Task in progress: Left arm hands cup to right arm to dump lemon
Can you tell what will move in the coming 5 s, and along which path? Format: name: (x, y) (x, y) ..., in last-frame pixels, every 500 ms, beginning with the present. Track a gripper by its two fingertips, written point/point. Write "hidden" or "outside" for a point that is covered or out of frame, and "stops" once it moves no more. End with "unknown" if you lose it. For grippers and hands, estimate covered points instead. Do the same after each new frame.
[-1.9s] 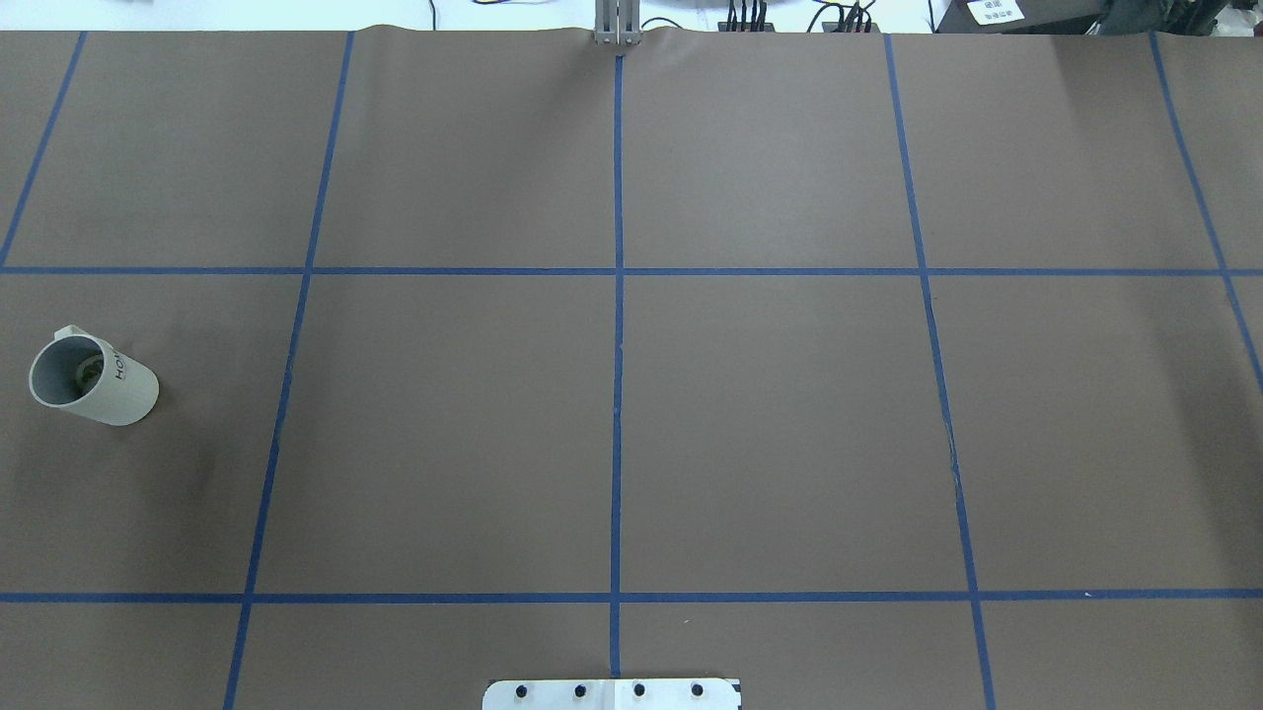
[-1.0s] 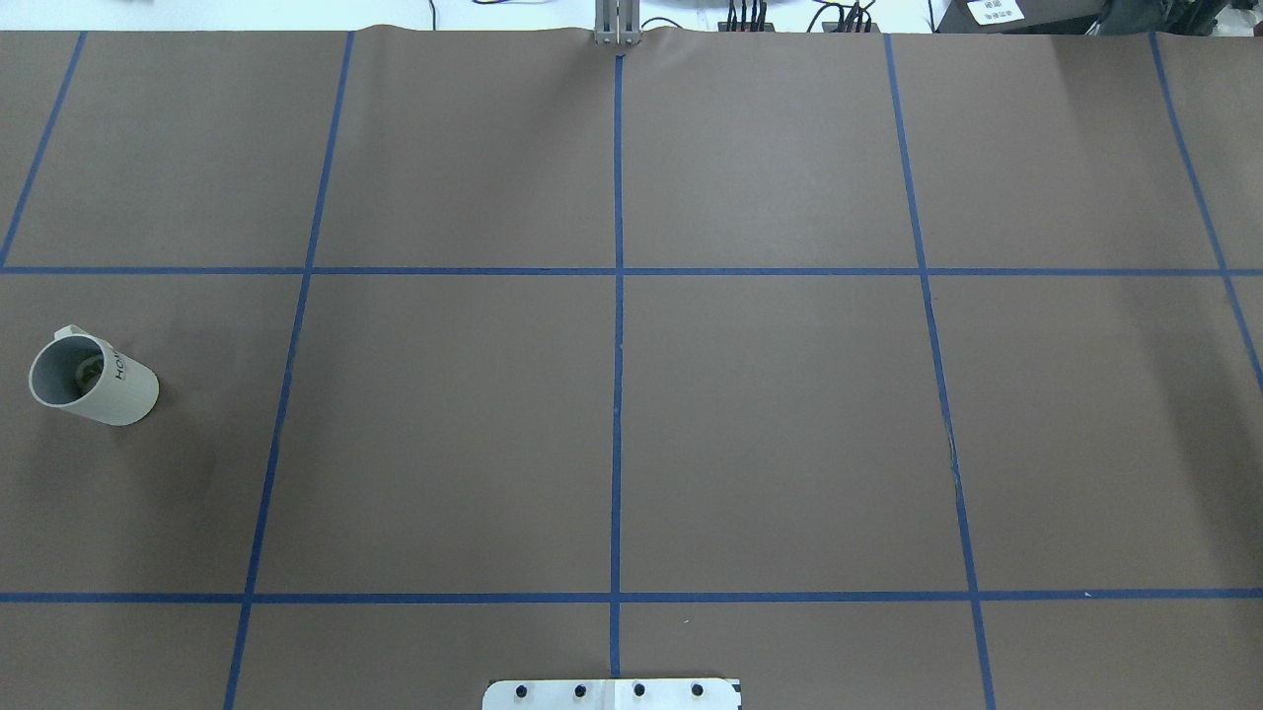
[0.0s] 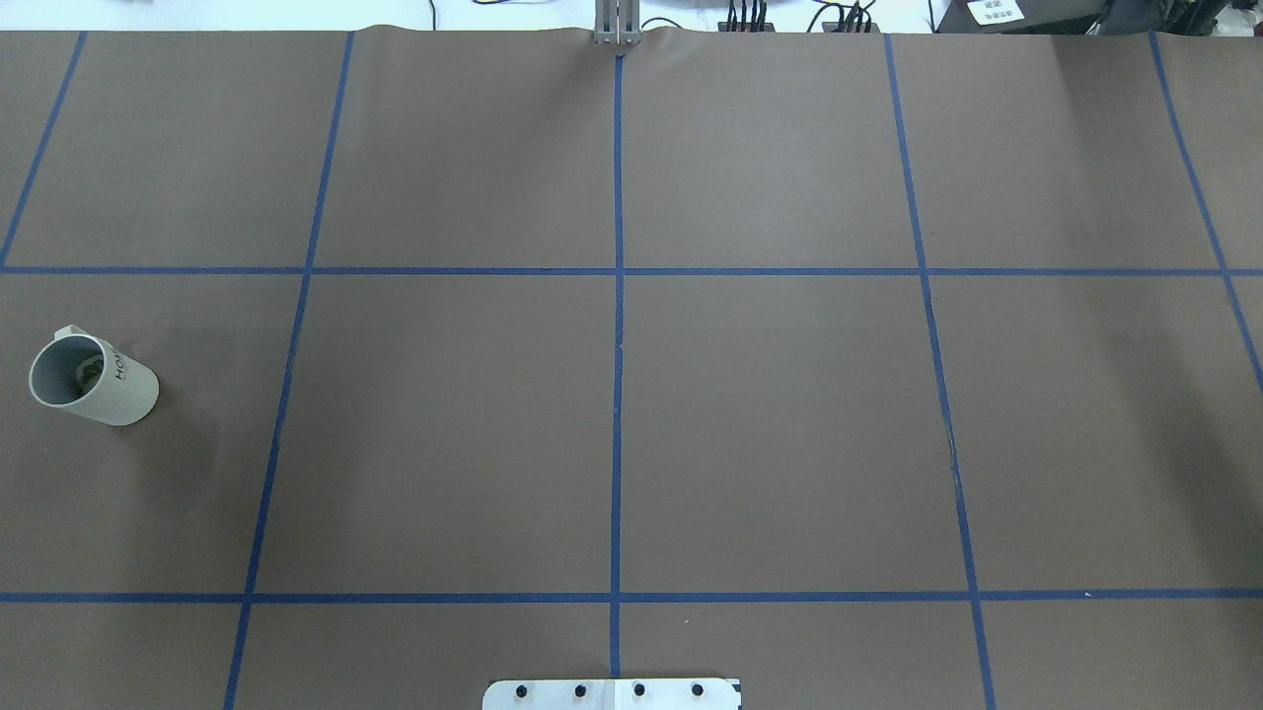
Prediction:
white mug: (95, 379) (95, 379) (95, 379) (94, 380) (93, 380) (122, 323) (170, 226) (238, 150) (339, 119) (443, 115) (523, 100)
lemon: (89, 373) (89, 373) (89, 373) (88, 374) (87, 374) (114, 316) (158, 219) (186, 160) hidden hidden hidden
robot's left gripper: outside outside/(51, 332) outside/(72, 355) (13, 376)/(82, 374) (42, 380)/(69, 380) (59, 362)/(62, 361) (93, 253)/(96, 252) (192, 151)/(195, 149) (299, 133)/(302, 131) (401, 136)/(403, 134) (488, 111)/(491, 109)
robot's right gripper: outside (1261, 245)/outside (1252, 238)/outside (1248, 236)/outside (1246, 232)/outside (1240, 224)/outside (1171, 196)/(1232, 178) (1013, 148)/(1077, 120) (800, 149)/(864, 101) (682, 184)/(749, 131) (635, 227)/(703, 173)

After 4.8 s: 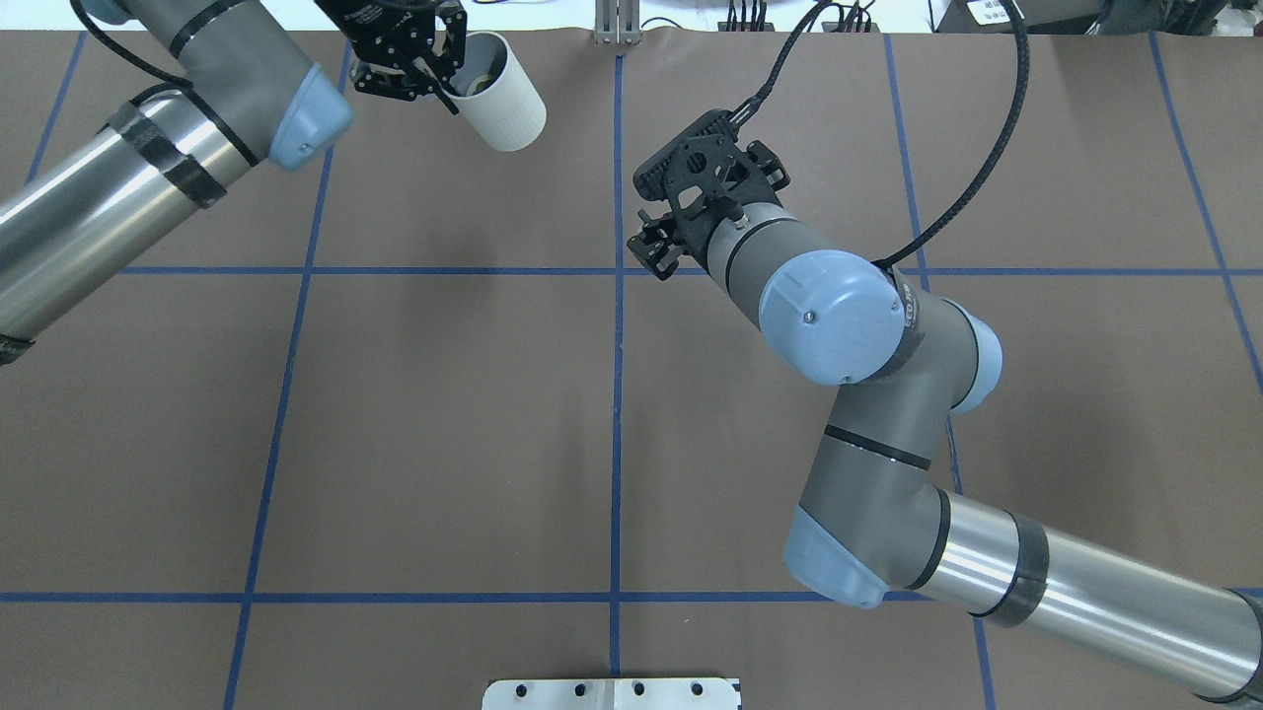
white mug: (497, 93) (567, 112) (590, 129) (605, 143) (613, 153) (623, 166) (628, 173) (628, 179) stops
robot's left gripper: (454, 112)/(457, 110) (529, 128)/(532, 126) (553, 147)/(556, 146) (563, 158)/(566, 157) (570, 169)/(573, 168) (579, 182)/(582, 181) (585, 190)/(588, 188) (585, 198)/(588, 197) (588, 204)/(592, 202) (593, 209)/(596, 207) (591, 216)/(595, 214)
robot's right gripper: (648, 214)/(716, 160) (617, 238)/(685, 183) (606, 240)/(675, 185) (605, 238)/(674, 183) stops

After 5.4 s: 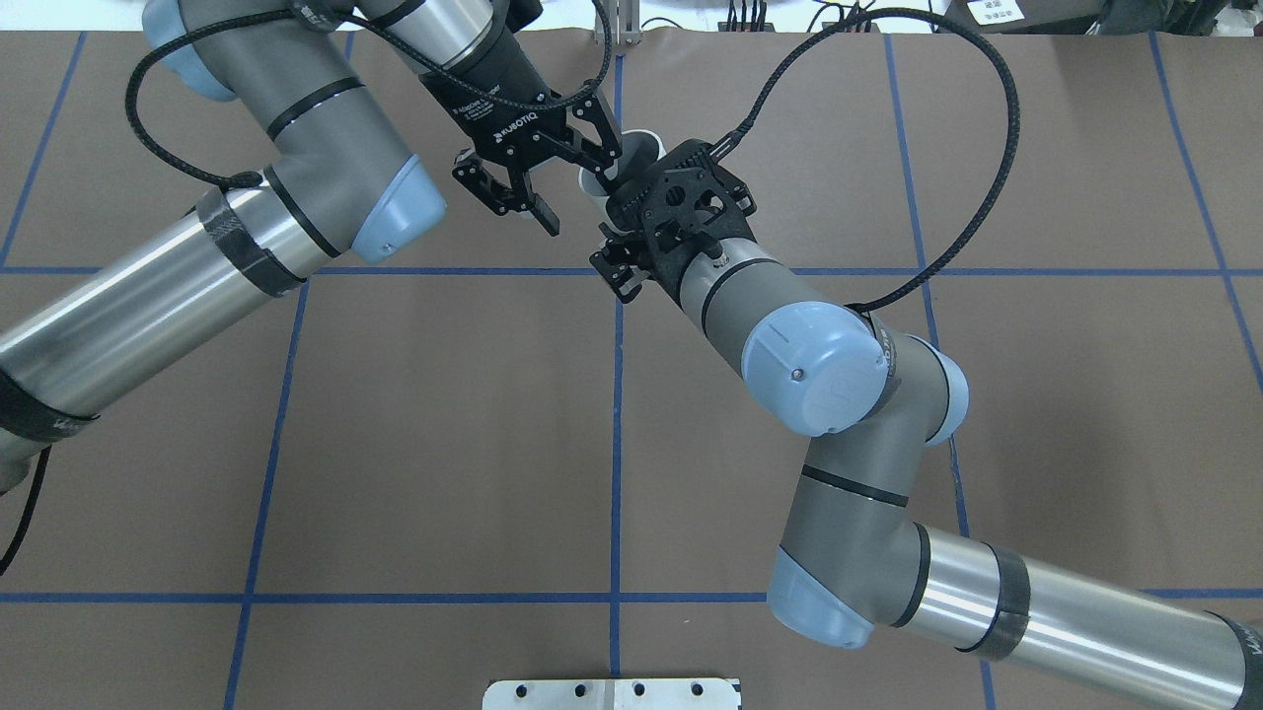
white mug: (634, 183) (667, 176) (803, 176) (1014, 189) (1200, 226) hidden hidden hidden hidden hidden hidden
robot's left gripper: (564, 226)/(615, 202) (507, 169)/(583, 125) (430, 125)/(501, 80) (358, 101)/(428, 77) (227, 130)/(299, 138) (184, 151)/(257, 164) (183, 149)/(257, 162) (184, 147)/(258, 161) (186, 144)/(260, 157) stops
robot's right gripper: (608, 227)/(672, 181) (640, 222)/(705, 178) (757, 209)/(827, 189) (954, 221)/(1018, 204) (1147, 252)/(1206, 232) outside outside outside outside outside outside

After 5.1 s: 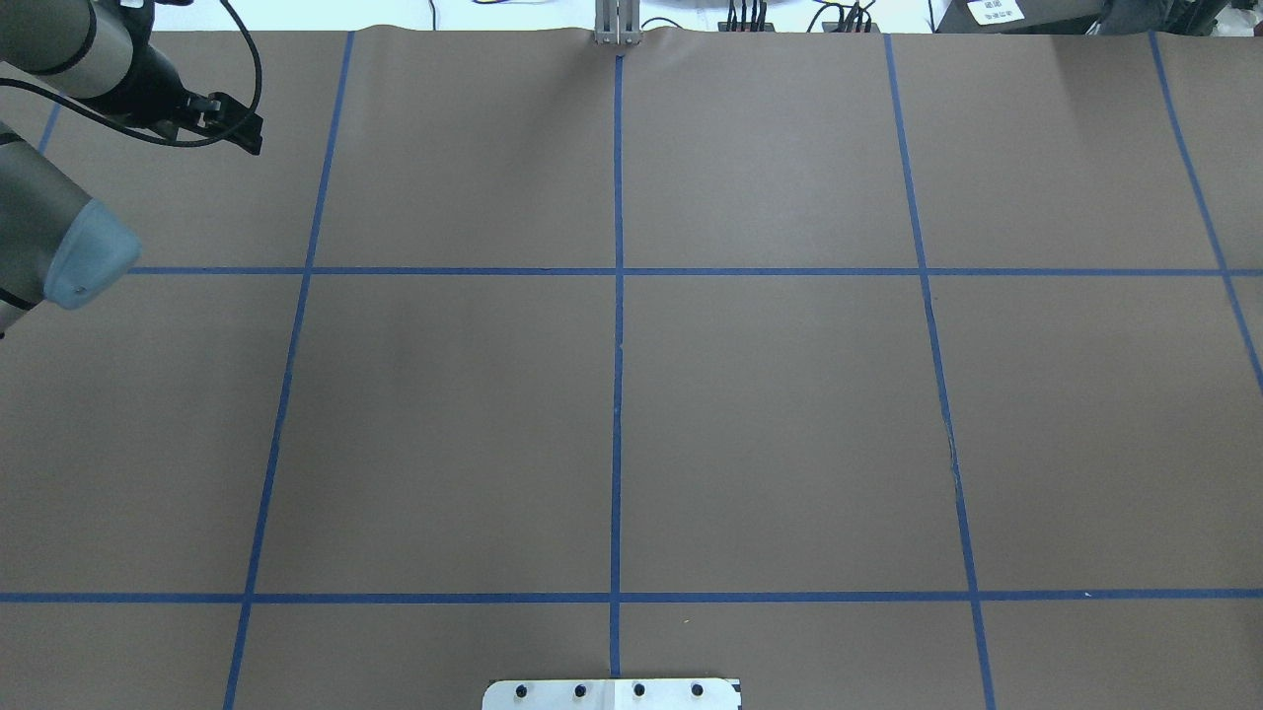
robot's left gripper: (181, 135)/(257, 148) (177, 125)/(255, 138) (176, 107)/(256, 121) (181, 98)/(262, 112) (183, 91)/(267, 105) (183, 88)/(267, 104) (185, 90)/(268, 106) (187, 91)/(270, 107) (186, 94)/(270, 110) (183, 104)/(265, 119) (171, 118)/(254, 132)

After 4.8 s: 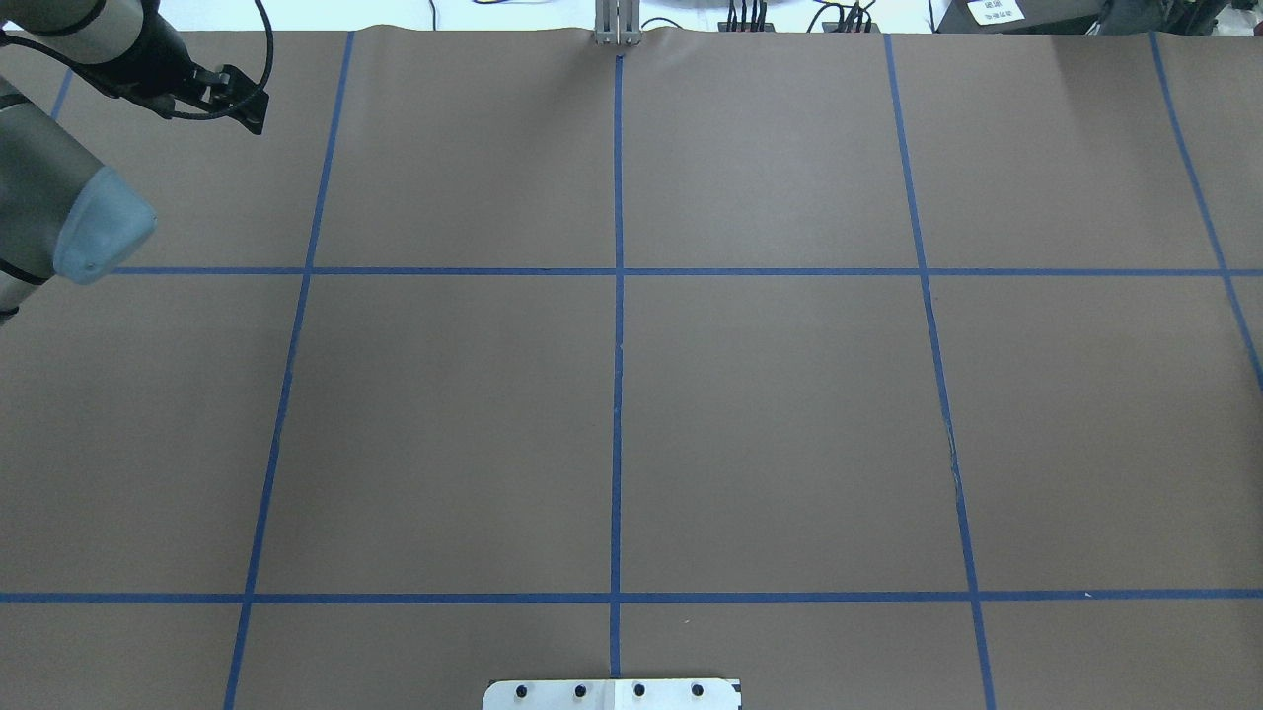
white mug: hidden (1255, 16) (1085, 11) (860, 21) (758, 84) (658, 149) (623, 175) (617, 179) (613, 184) stops
robot's left gripper: (176, 113)/(258, 128) (171, 128)/(252, 141) (192, 140)/(272, 146) (268, 141)/(345, 120) (355, 133)/(428, 90) (405, 127)/(477, 72) (435, 152)/(509, 98) (478, 187)/(548, 141) (502, 196)/(571, 152) (527, 205)/(588, 169) (542, 221)/(596, 191)
robot's right gripper: outside outside (1050, 52)/(1116, 11) (834, 75)/(894, 31) (705, 124)/(764, 80) (626, 181)/(688, 140) (600, 207)/(665, 167) (596, 206)/(662, 166) (593, 211)/(659, 171) stops

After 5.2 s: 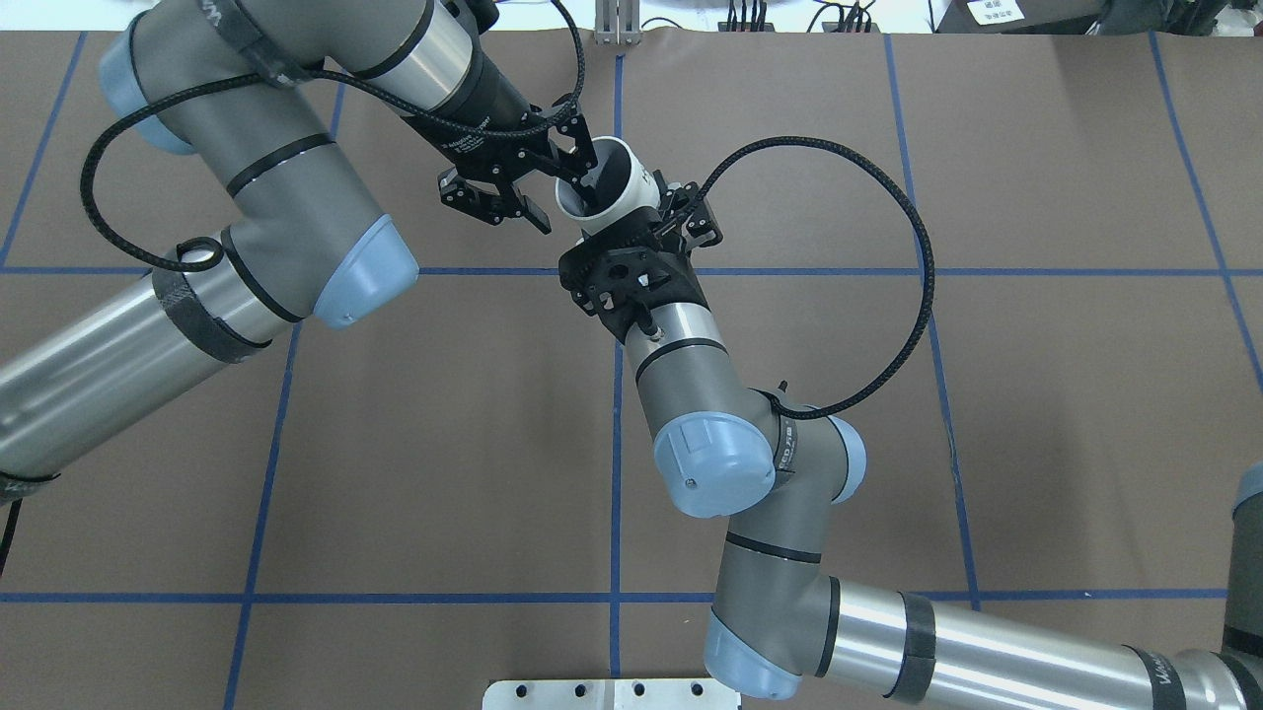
white mug: (610, 191) (612, 191) (612, 191) (612, 193) (610, 195) (576, 150) (537, 99) (433, 90) (327, 83) (215, 92) (86, 166)
robot's left gripper: (547, 223)/(593, 197) (559, 222)/(585, 207) (562, 222)/(586, 209) (573, 219)/(578, 216) (572, 225)/(576, 223) (557, 200)/(561, 198) (496, 125)/(500, 122) (428, 81)/(431, 78) (318, 80)/(322, 78) (163, 84)/(167, 84) (31, 158)/(35, 158)
robot's right gripper: (590, 218)/(655, 177) (590, 218)/(656, 178) (590, 218)/(655, 178) (589, 220)/(657, 178) (587, 223)/(660, 178) (590, 225)/(663, 180) (590, 229)/(664, 185) (587, 200)/(665, 157) (672, 109)/(750, 78) (810, 51)/(886, 33) (955, 11)/(1034, 9)

